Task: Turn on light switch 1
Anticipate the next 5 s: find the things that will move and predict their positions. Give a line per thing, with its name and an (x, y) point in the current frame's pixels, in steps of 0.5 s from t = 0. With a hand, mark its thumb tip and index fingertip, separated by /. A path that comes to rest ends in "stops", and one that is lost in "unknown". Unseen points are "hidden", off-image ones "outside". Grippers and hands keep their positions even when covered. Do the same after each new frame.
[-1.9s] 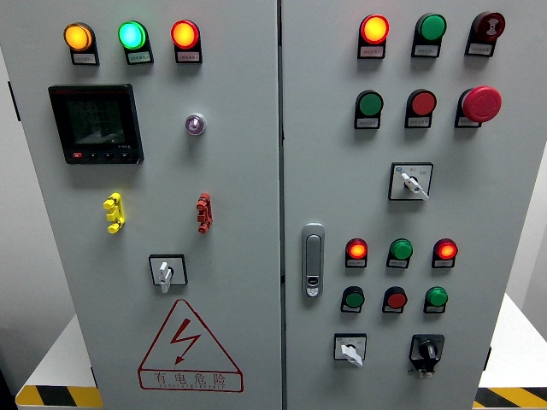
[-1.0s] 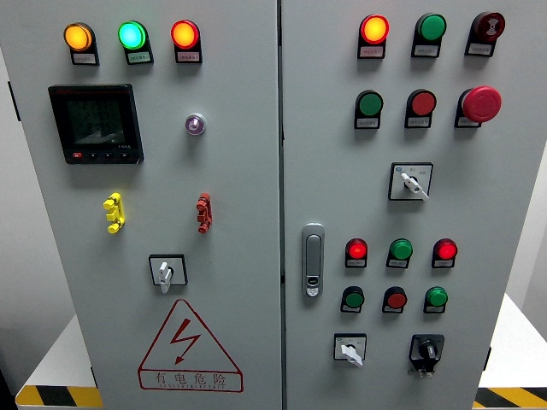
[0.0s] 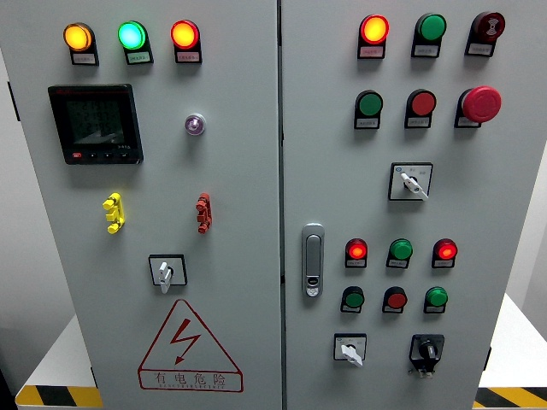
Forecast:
gray five-fingered robot hand: outside outside outside outside (129, 375)/(143, 365) (156, 336)/(160, 326) (167, 319)/(159, 306) (167, 295)/(158, 287) (169, 284)/(159, 281) (168, 277)/(158, 278) (168, 275)/(158, 281)

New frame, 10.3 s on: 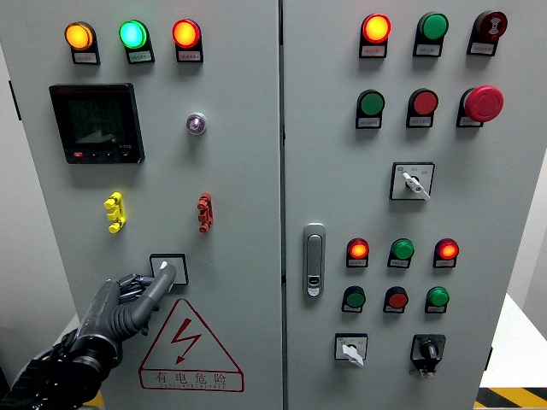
gray five-fingered robot hand: (171, 267)/(159, 280) (170, 267)/(160, 280) (169, 269)/(159, 280) (165, 268)/(157, 281) (167, 266)/(157, 281) (175, 266)/(157, 282) (169, 271)/(156, 284) (158, 291)/(157, 303) (131, 332)/(153, 341) (115, 383)/(147, 389) outside

